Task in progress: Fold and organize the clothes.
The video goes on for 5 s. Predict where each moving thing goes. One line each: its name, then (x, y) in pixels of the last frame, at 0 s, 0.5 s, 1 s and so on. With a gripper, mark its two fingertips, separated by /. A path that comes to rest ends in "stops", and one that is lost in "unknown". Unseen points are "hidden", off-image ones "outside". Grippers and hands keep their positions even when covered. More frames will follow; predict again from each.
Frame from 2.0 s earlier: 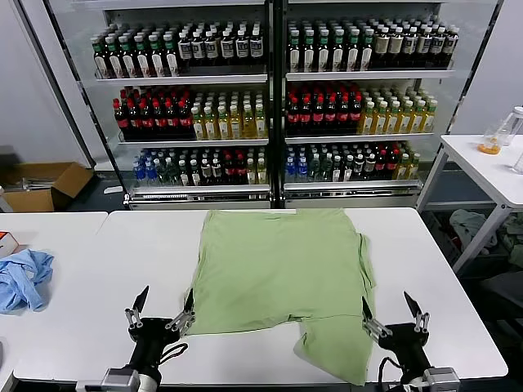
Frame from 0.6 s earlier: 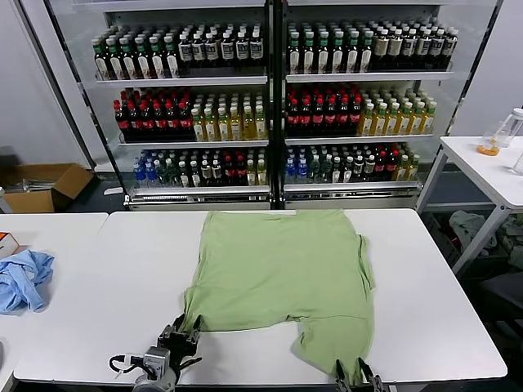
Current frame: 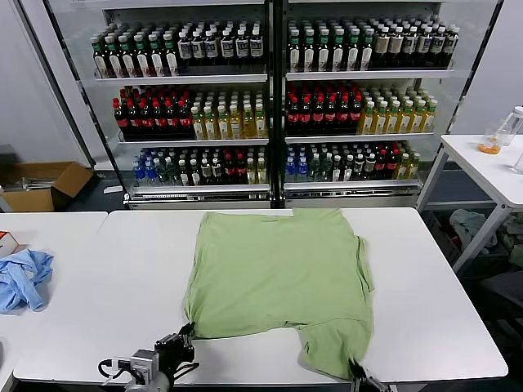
light green polo shirt: (284, 283) (280, 273) (280, 261) (280, 256) (280, 255) (279, 255) (279, 255) (281, 261) (284, 268) (284, 281) (285, 294)
robot's left gripper: (193, 320)/(195, 320) (190, 296)/(192, 296) (194, 276)/(196, 277) (198, 266)/(200, 266) (194, 268)/(202, 269) (181, 272)/(207, 275) (187, 278)/(207, 280) (202, 282)/(204, 282) (202, 297)/(204, 297) (193, 323)/(196, 323) (170, 304)/(191, 306)
robot's right gripper: (355, 345)/(352, 345) (366, 300)/(363, 300) (364, 263)/(362, 264) (358, 251)/(356, 252) (362, 252)/(349, 256) (381, 274)/(351, 279) (373, 288)/(356, 290) (366, 292)/(363, 292) (371, 311)/(369, 311) (389, 330)/(381, 333) (400, 285)/(370, 291)

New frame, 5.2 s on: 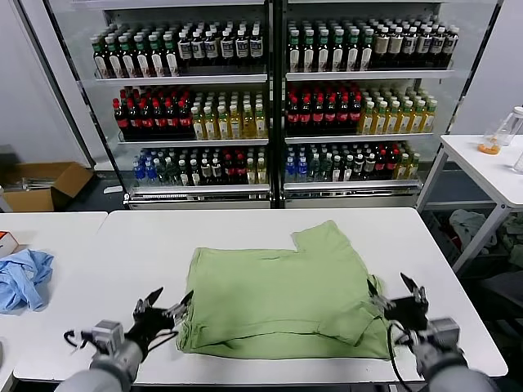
light green polo shirt: (285, 300) (285, 300) (285, 300) (285, 299) (286, 298) (287, 299) (288, 302) (288, 305) (289, 314) stops
robot's left gripper: (165, 286)/(194, 289) (176, 253)/(205, 256) (186, 245)/(213, 249) (194, 249)/(215, 252) (206, 253)/(211, 254) (206, 250)/(208, 250) (201, 246)/(203, 246) (201, 263)/(203, 264) (203, 283)/(205, 283) (191, 284)/(210, 287) (183, 298)/(215, 300)
robot's right gripper: (397, 265)/(363, 270) (373, 234)/(344, 236) (355, 229)/(329, 232) (345, 237)/(324, 239) (336, 241)/(329, 241) (334, 228)/(332, 228) (346, 226)/(345, 226) (358, 257)/(355, 257) (364, 286)/(361, 287) (373, 286)/(352, 291) (381, 288)/(348, 295)

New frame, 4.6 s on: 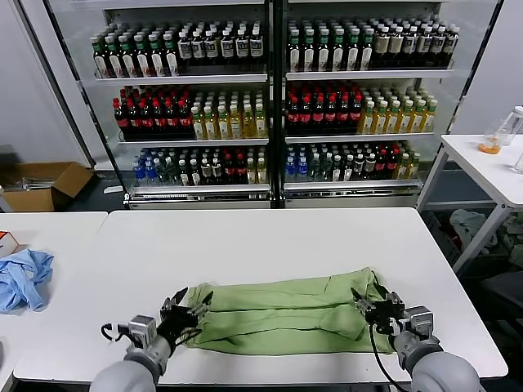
light green polo shirt: (289, 315) (289, 315) (289, 315) (274, 315) (217, 312) (198, 311) (219, 312) (226, 313) stops
robot's left gripper: (190, 287)/(213, 291) (183, 300)/(215, 302) (189, 309)/(209, 310) (193, 308)/(196, 308) (120, 292)/(122, 292) (111, 263)/(113, 262) (196, 266)/(199, 266) (258, 291)/(264, 291) (250, 294)/(274, 298) (183, 286)/(214, 286) (171, 300)/(202, 298)
robot's right gripper: (375, 287)/(350, 293) (381, 288)/(348, 295) (383, 285)/(350, 293) (385, 281)/(351, 288) (384, 278)/(350, 285) stops

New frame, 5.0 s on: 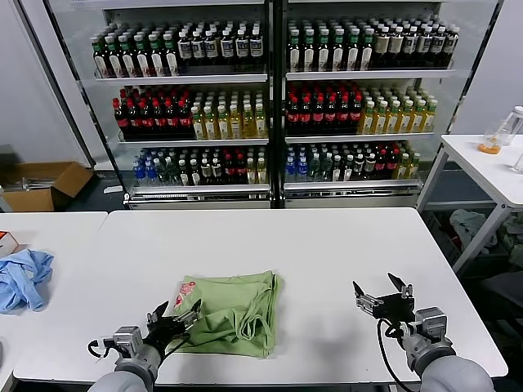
light green polo shirt: (226, 314) (227, 314) (230, 314) (230, 314) (161, 301) (108, 288) (171, 286) (235, 284) (248, 284) stops
robot's left gripper: (171, 300)/(202, 298) (184, 307)/(205, 304) (196, 306)/(199, 305) (197, 302)/(199, 301) (118, 282)/(119, 281) (99, 254)/(101, 253) (229, 272)/(231, 272) (285, 268)/(291, 269) (250, 253)/(274, 257) (162, 255)/(195, 252) (143, 261)/(177, 257)
robot's right gripper: (388, 277)/(353, 284) (389, 276)/(354, 283) (391, 274)/(357, 281) (392, 273)/(358, 280) (387, 271)/(353, 278) (386, 269)/(352, 276) (393, 268)/(358, 275) (394, 266)/(359, 272) (364, 267)/(332, 270) (311, 273)/(283, 272) (297, 276)/(275, 274)

